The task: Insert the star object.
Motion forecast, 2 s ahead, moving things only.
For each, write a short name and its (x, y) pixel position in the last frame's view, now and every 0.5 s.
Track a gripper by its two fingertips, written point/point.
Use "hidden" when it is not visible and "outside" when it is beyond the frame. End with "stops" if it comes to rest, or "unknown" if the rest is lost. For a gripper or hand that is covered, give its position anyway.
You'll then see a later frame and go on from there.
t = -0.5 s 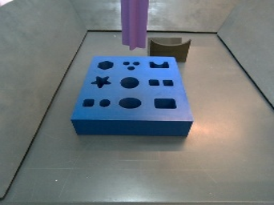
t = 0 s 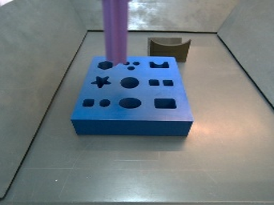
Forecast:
purple star-shaped peg: (116, 21) (106, 32) (101, 45) (96, 49) (98, 49)
gripper: outside (114, 8)/(92, 7) (110, 30)/(90, 30) (101, 31)/(81, 32) (108, 36)/(88, 37)

